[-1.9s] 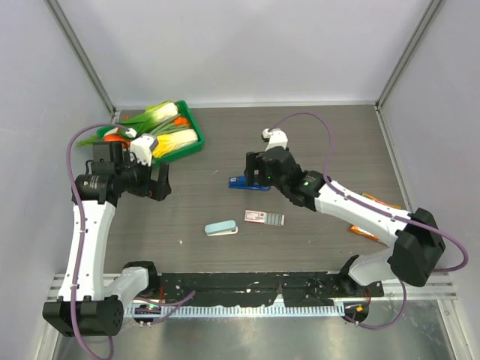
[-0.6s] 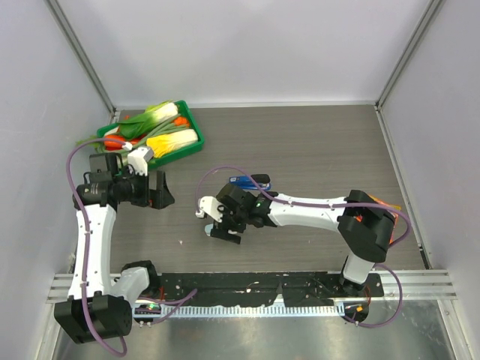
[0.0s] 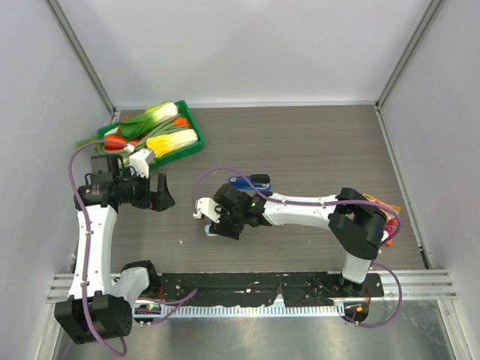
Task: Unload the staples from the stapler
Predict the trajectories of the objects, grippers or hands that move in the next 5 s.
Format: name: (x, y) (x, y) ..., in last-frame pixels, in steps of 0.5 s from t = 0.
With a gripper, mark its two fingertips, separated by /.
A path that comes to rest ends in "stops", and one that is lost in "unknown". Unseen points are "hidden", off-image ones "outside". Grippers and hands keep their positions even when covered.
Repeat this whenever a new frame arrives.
light blue stapler: (221, 228) (217, 222) (214, 195) (206, 186) (208, 192) (207, 189) (207, 194) (210, 205) (212, 205) (208, 200) (193, 192)
robot's left gripper: (151, 196)/(174, 201) (151, 196)/(173, 201) (156, 192)/(178, 197) (175, 196)/(194, 208) (179, 195)/(196, 212) (185, 199)/(198, 218) (191, 207)/(194, 212) (185, 210)/(186, 212) (191, 201)/(192, 203) (179, 192)/(192, 213) (156, 182)/(181, 196)
robot's right gripper: (226, 235)/(228, 220) (224, 227)/(226, 219) (220, 203)/(226, 199) (211, 195)/(218, 192) (214, 202)/(219, 199) (211, 200)/(216, 199) (211, 207)/(216, 205) (217, 220)/(222, 218) (226, 221)/(232, 218) (216, 207)/(222, 203) (198, 197)/(205, 193)

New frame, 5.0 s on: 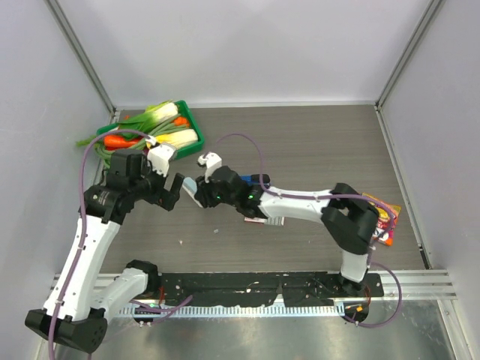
light blue stapler: (193, 191) (185, 195) hidden (184, 195) (184, 195) (184, 195) (184, 195) (184, 195) hidden (184, 195) (184, 195)
dark blue stapler: (250, 182) (250, 182) (250, 182) (250, 182) (250, 182) (250, 182) (248, 180) (240, 186) (224, 193) (221, 179) (219, 175)
robot's left gripper: (153, 182)/(179, 195) (142, 184)/(170, 191) (142, 183)/(170, 189) (145, 182)/(172, 188) (146, 182)/(173, 188) (147, 183)/(174, 188) (148, 185)/(175, 191) (162, 186)/(187, 192) (188, 193)/(209, 203) (198, 195)/(218, 204) (206, 195)/(221, 203)
robot's right gripper: (196, 197)/(203, 193) (185, 199)/(191, 194) (180, 204)/(194, 193) (234, 161)/(252, 149) (248, 188)/(260, 172) (255, 187)/(266, 172) (254, 184)/(259, 179) (244, 187)/(250, 184) (227, 194)/(233, 193) (226, 183)/(232, 183) (223, 183)/(228, 184)

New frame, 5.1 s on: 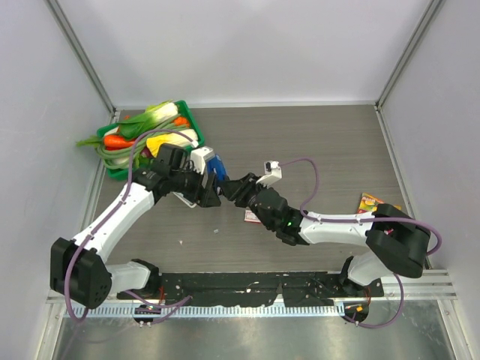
dark blue stapler: (218, 175) (217, 173) (219, 177) (226, 181) (232, 184) (235, 186) (233, 190) (232, 192) (233, 195) (229, 193) (229, 191)
robot's left gripper: (208, 195)/(221, 203) (211, 199)/(213, 201) (199, 196)/(201, 198) (199, 187)/(200, 189) (196, 186)/(197, 188) (199, 177)/(200, 179) (195, 177)/(196, 179) (193, 176)/(193, 178) (194, 178)/(194, 180) (189, 178)/(190, 179) (193, 177)/(194, 179)
robot's right gripper: (222, 183)/(227, 184) (220, 184)/(225, 185) (225, 197)/(231, 197) (244, 198)/(250, 196) (255, 201)/(261, 199) (264, 203)/(271, 198) (265, 206)/(271, 200) (266, 210)/(272, 203) (267, 212)/(273, 205) (263, 209)/(270, 202) (264, 208)/(271, 201)

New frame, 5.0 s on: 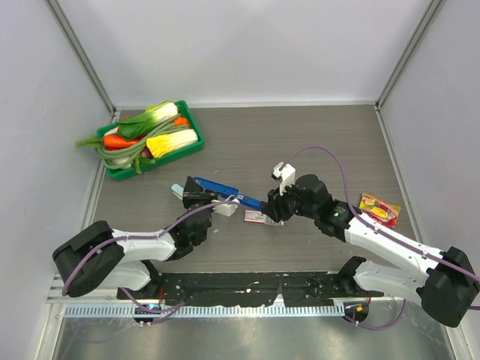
dark blue stapler: (229, 193) (231, 177) (228, 188) (228, 190) (222, 203) (223, 186) (221, 170) (222, 175) stops
robot's left gripper: (191, 177)/(192, 179) (189, 170)/(191, 172) (185, 189)/(186, 191) (206, 201)/(207, 204) (201, 200)/(203, 203) (211, 188)/(213, 189) (205, 175)/(213, 176) (193, 171)/(207, 173) (162, 170)/(180, 175) (150, 185)/(168, 190) (148, 186)/(166, 191)
robot's right gripper: (262, 208)/(270, 202) (256, 193)/(264, 188) (250, 198)/(257, 193) (241, 164)/(241, 164) (243, 163)/(243, 163) (248, 171)/(248, 171) (246, 190)/(248, 189) (217, 226)/(224, 219) (193, 229)/(201, 220) (195, 230)/(204, 221) (195, 225)/(199, 221)

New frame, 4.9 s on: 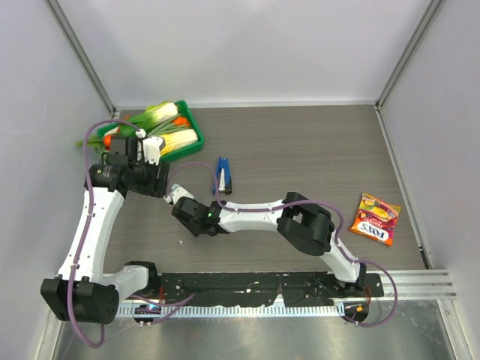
silver staple strip: hidden hidden (212, 221) (206, 217) (199, 213) (197, 213) (194, 212) (192, 212) (191, 211) hidden (203, 209)
robot's left gripper: (148, 186)/(167, 191) (149, 187)/(167, 193) (159, 193)/(173, 208) (164, 189)/(175, 215) (184, 193)/(188, 211) (190, 199)/(192, 209) (192, 202)/(193, 209) (192, 204)/(193, 207) (189, 205)/(189, 208) (182, 205)/(183, 208) (199, 208)/(199, 211)
robot's right gripper: (195, 227)/(201, 220) (197, 224)/(199, 222) (216, 226)/(219, 224) (210, 220)/(212, 219) (204, 218)/(205, 218) (199, 216)/(199, 216) (198, 216)/(198, 216) (195, 216)/(195, 216) (195, 212)/(195, 212) (213, 183)/(220, 176) (213, 224)/(216, 207)

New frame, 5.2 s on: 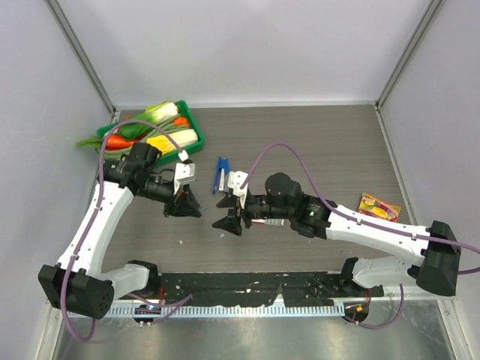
silver staple strip: (203, 209) (203, 218) (203, 220) (203, 220) (202, 220) (202, 221) (202, 221) (215, 216) hidden hidden hidden
robot's left gripper: (202, 211)/(202, 214) (203, 220)/(203, 224) (203, 221)/(203, 225) (203, 222)/(202, 225) (202, 223)/(202, 226) (201, 223)/(201, 227) (201, 222)/(201, 228) (193, 207)/(199, 231) (176, 192)/(194, 209) (173, 197)/(191, 213) (172, 198)/(190, 213)
robot's right gripper: (213, 223)/(217, 205) (210, 218)/(213, 201) (208, 224)/(209, 212) (205, 224)/(206, 215) (203, 222)/(203, 217) (204, 222)/(204, 218) (204, 223)/(204, 219) (214, 219)/(215, 216) (261, 210)/(264, 209) (270, 206)/(273, 206) (271, 214)/(274, 214)

